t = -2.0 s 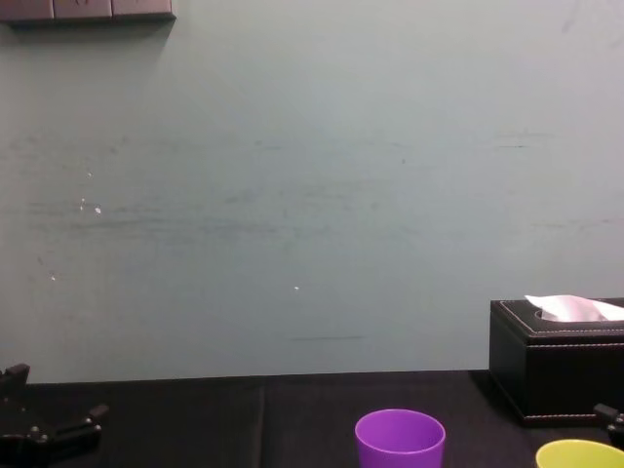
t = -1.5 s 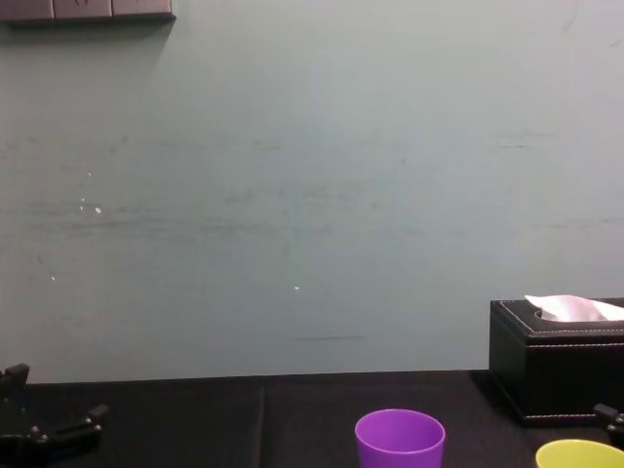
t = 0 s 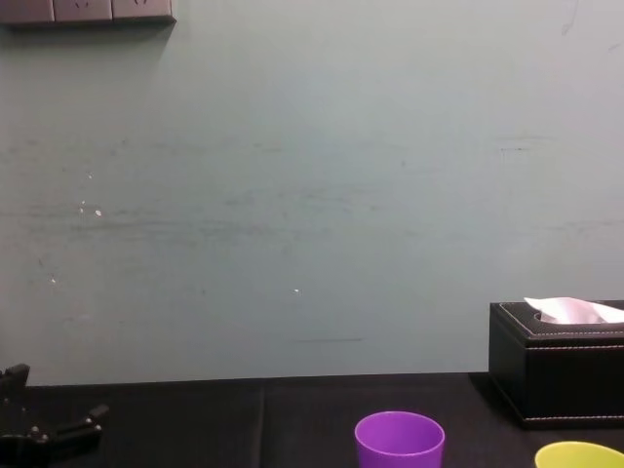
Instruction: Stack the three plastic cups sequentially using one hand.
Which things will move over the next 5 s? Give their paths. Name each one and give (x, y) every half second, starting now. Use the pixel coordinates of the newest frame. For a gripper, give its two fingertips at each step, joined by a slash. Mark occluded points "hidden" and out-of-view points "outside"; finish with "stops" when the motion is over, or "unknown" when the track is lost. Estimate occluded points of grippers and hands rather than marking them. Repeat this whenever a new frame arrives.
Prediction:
yellow-green plastic cup: (582, 457) (582, 457) (582, 457) (582, 457) (582, 457) (582, 457) (582, 457) (579, 445) (571, 413) (563, 382) (521, 371)
right gripper: outside outside outside outside outside outside outside outside outside (513, 355)/(575, 337) (473, 350)/(535, 333)

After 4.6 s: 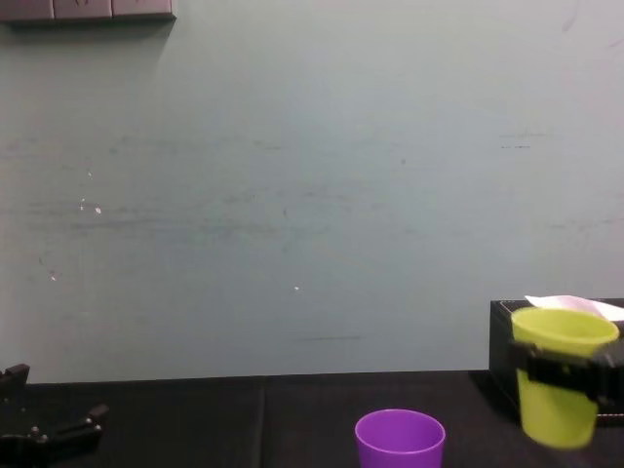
yellow-green plastic cup: (562, 375) (511, 370) (461, 364) (419, 362) (415, 370) (410, 379) (406, 388) (404, 398) (403, 406) (403, 414) (402, 427)
right gripper: (513, 355)/(575, 337) (463, 348)/(524, 331) (414, 342)/(474, 325) (374, 338)/(432, 322) (369, 348)/(427, 331) (365, 358)/(423, 340) (359, 368)/(418, 349) (357, 379)/(415, 359) (358, 390)/(415, 369) (357, 400)/(414, 378) (355, 407)/(415, 382)

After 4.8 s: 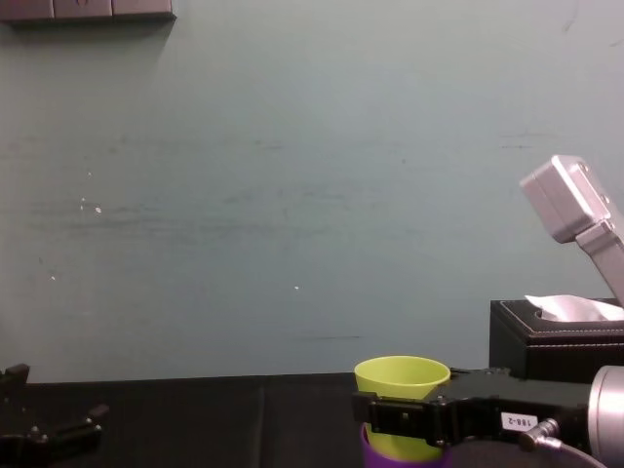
yellow-green plastic cup: (403, 418) (402, 439) stops
right gripper: (357, 407)/(413, 384) (352, 408)/(417, 379) (350, 405)/(417, 375) (359, 372)/(426, 345) (404, 371)/(470, 342) (511, 413)/(574, 377) outside outside outside outside outside

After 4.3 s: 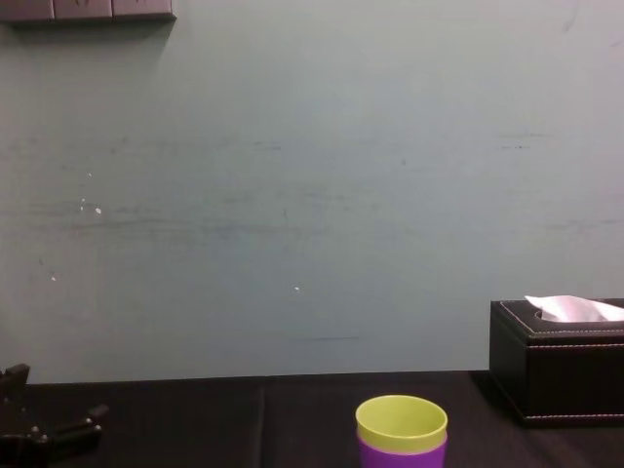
blue plastic cup: hidden hidden hidden hidden hidden hidden hidden (477, 425) (449, 380) (421, 334) (409, 345)
right gripper: outside outside outside outside outside outside outside (439, 435)/(508, 402) (413, 374)/(476, 348) (386, 313)/(445, 293) (375, 324)/(431, 304)

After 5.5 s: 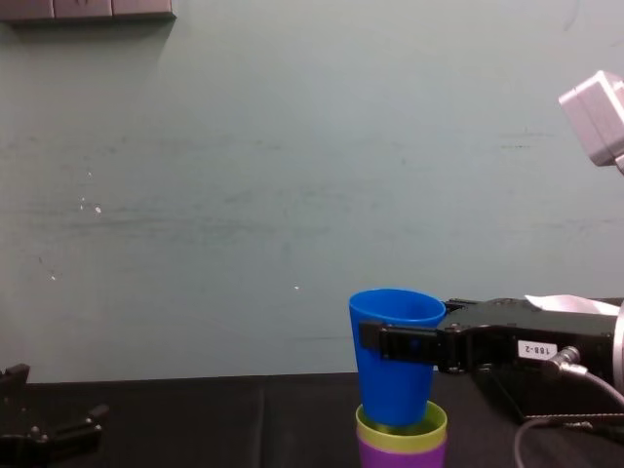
blue plastic cup: (396, 355) (395, 377) (395, 397) (393, 412) (390, 420) (397, 426) (401, 433) stops
right gripper: (364, 334)/(418, 314) (363, 359)/(417, 336) (363, 383)/(416, 357) (361, 401)/(414, 373) (357, 415)/(411, 383) (354, 417)/(414, 379) (357, 392)/(421, 356) (389, 368)/(461, 338) (439, 358)/(520, 333) (488, 347)/(579, 329) (491, 373)/(584, 352)

